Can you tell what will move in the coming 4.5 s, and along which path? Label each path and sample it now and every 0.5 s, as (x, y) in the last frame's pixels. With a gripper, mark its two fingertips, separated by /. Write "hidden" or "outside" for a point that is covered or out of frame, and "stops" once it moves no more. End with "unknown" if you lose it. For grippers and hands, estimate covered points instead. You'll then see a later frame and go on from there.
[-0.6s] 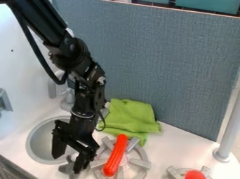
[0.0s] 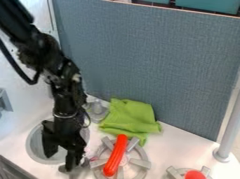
gray plush toy with pink ears: (76, 166) (76, 166) (76, 166) (78, 167) (88, 171) (98, 175) (104, 177) hidden hidden hidden
black robot gripper: (49, 156)/(69, 170) (51, 162)/(71, 173) (54, 168)/(73, 176) (56, 172)/(75, 178) outside outside outside outside outside outside

